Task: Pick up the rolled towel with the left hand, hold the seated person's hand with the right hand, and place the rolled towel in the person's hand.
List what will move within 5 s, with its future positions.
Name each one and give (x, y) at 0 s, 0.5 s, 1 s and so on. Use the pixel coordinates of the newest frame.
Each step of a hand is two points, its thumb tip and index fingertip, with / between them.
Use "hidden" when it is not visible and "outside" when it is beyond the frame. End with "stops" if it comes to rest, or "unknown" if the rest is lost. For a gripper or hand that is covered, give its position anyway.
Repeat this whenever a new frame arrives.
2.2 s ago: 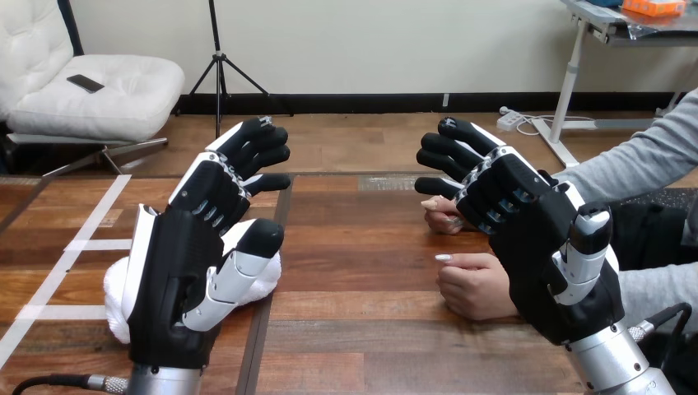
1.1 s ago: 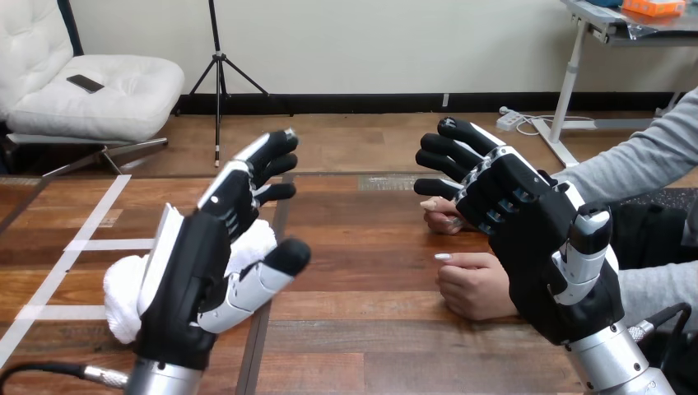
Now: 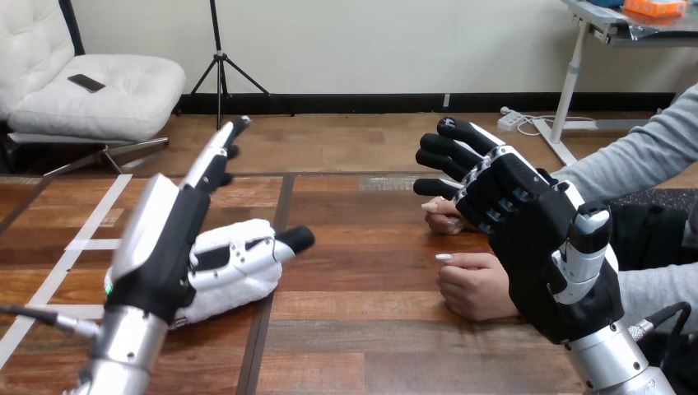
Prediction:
left robot hand: (310, 235)/(246, 120) (294, 222)/(225, 112) (292, 218)/(227, 113) (297, 223)/(243, 125) (302, 232)/(256, 143) (308, 242)/(265, 156) (310, 249)/(270, 166) (310, 262)/(272, 183) (302, 274)/(267, 203) (290, 282)/(257, 211) (277, 288)/(246, 214)
right robot hand: (595, 211)/(441, 124) (595, 208)/(441, 122) (596, 204)/(440, 119) (597, 202)/(440, 116) (599, 200)/(441, 113) (599, 200)/(441, 113) (601, 199)/(443, 113) (605, 198)/(446, 110) (608, 197)/(449, 108) stops

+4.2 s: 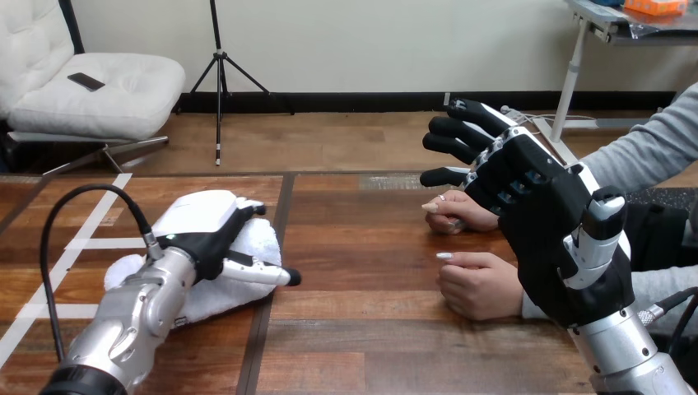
rolled white towel: (194, 278) (194, 278) (194, 278) (192, 277) (187, 276) (185, 276) (188, 273) (198, 267) (208, 261) (220, 258) (233, 257)
left robot hand: (298, 278)/(263, 210) (285, 285)/(252, 212) (272, 291)/(242, 215) (257, 296)/(234, 218) (245, 300)/(231, 221) (242, 302)/(228, 223) (246, 299)/(232, 220) (258, 286)/(243, 211) (270, 273)/(250, 201) (278, 260)/(246, 188) (291, 252)/(245, 180)
right robot hand: (609, 196)/(449, 108) (611, 196)/(450, 107) (613, 195)/(450, 106) (617, 193)/(452, 102) (623, 191)/(457, 95) (628, 189)/(463, 92) (631, 188)/(467, 90) (631, 187)/(467, 89) (627, 187)/(464, 90) (603, 190)/(453, 98) (566, 210)/(443, 129)

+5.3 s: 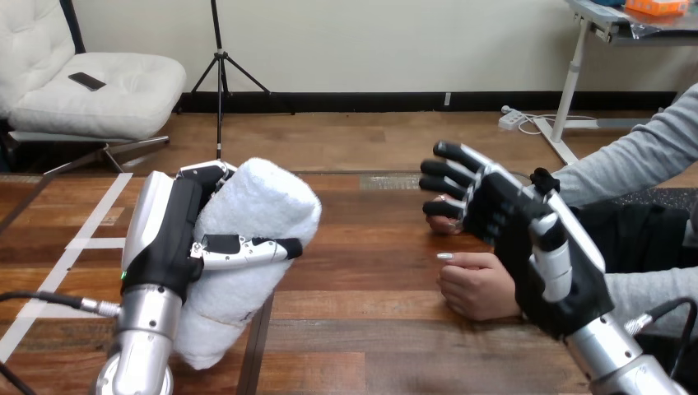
rolled white towel: (241, 256) (242, 226) (243, 203) (246, 192) stops
left robot hand: (299, 247)/(244, 176) (300, 219)/(231, 140) (302, 198)/(223, 112) (308, 189)/(221, 96) (312, 187)/(224, 89) (315, 189)/(227, 90) stops
right robot hand: (543, 223)/(437, 147) (522, 236)/(432, 172) (509, 236)/(434, 177) (509, 214)/(449, 153) (512, 201)/(466, 142) (513, 202)/(482, 147) (502, 231)/(487, 173) (491, 260)/(492, 200) (495, 282)/(495, 216) (499, 303)/(497, 232) (505, 324)/(500, 247)

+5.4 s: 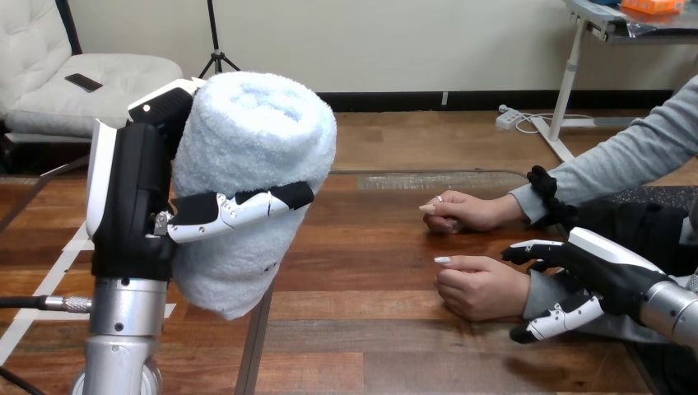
right robot hand: (514, 335)/(504, 254) (522, 338)/(508, 255) (540, 342)/(521, 259) (550, 340)/(531, 262) (550, 334)/(534, 260) (548, 327)/(535, 254) (545, 320)/(535, 250) (538, 314)/(530, 250) (533, 312)/(526, 250) (530, 312)/(525, 252) (528, 316)/(524, 252)
human hand (nearer) on the left: (435, 260)/(440, 279) (436, 260)/(440, 279) (435, 260)/(439, 279) (427, 261)/(433, 279) (420, 263)/(429, 280) (416, 266)/(426, 281) (412, 268)/(423, 282) stops

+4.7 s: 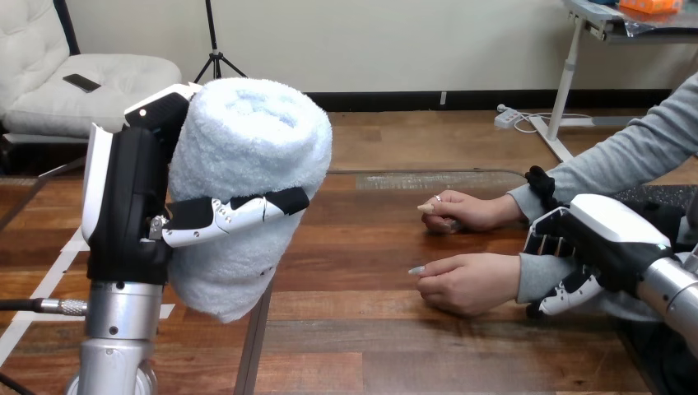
right robot hand: (529, 312)/(525, 252) (528, 319)/(523, 252) (527, 323)/(523, 252) (525, 326)/(522, 252) (522, 326)/(521, 252) (520, 325)/(519, 253) (517, 315)/(518, 253) (515, 308)/(518, 251) (513, 304)/(517, 248) (511, 302)/(516, 246) (508, 299)/(514, 244)
human hand (nearer) on the left: (410, 272)/(420, 286) (409, 271)/(420, 284) (408, 272)/(419, 285) (408, 273)/(419, 286) (408, 274)/(418, 287) (407, 276)/(417, 288) (406, 270)/(414, 285) (406, 263)/(413, 278) (405, 254)/(412, 272) (404, 248)/(411, 267) (404, 242)/(409, 262)

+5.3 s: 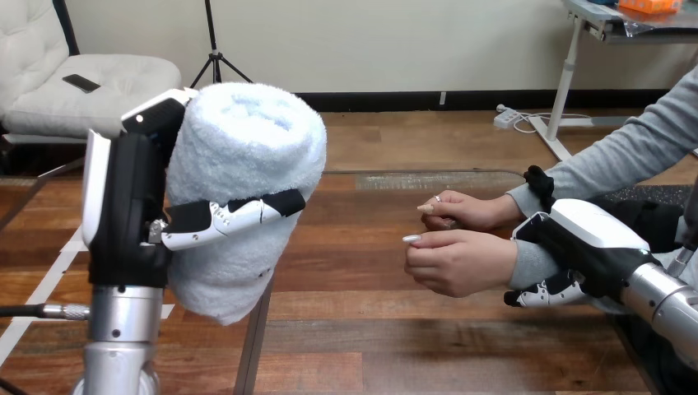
rolled white towel: (242, 200) (248, 203) (256, 202) (264, 205) (269, 211) (274, 215) (283, 216) (303, 212) (315, 206) (322, 199) (324, 193)
left robot hand: (302, 200)/(215, 99) (303, 195)/(224, 108) (309, 189)/(234, 111) (312, 189)/(244, 120) (313, 191)/(249, 129) (317, 192)/(255, 135) (326, 190)/(264, 138) (346, 186)/(283, 135) (358, 181)/(294, 129) (365, 175)/(301, 121) (368, 169)/(303, 113)
right robot hand: (507, 298)/(514, 242) (503, 296)/(511, 240) (502, 296)/(510, 240) (501, 295)/(510, 240) (501, 295)/(509, 239) (500, 293)/(509, 237) (499, 290)/(509, 234) (495, 287)/(507, 232) (488, 281)/(503, 226) (479, 274)/(498, 221) (472, 270)/(493, 217)
human hand (nearer) on the left: (404, 239)/(408, 259) (401, 235)/(400, 251) (398, 236)/(385, 256) (398, 234)/(375, 261) (397, 229)/(373, 265) (398, 226)/(371, 266) (398, 221)/(370, 261) (397, 219)/(370, 257) (394, 209)/(368, 242) (389, 202)/(362, 232) (383, 196)/(356, 228)

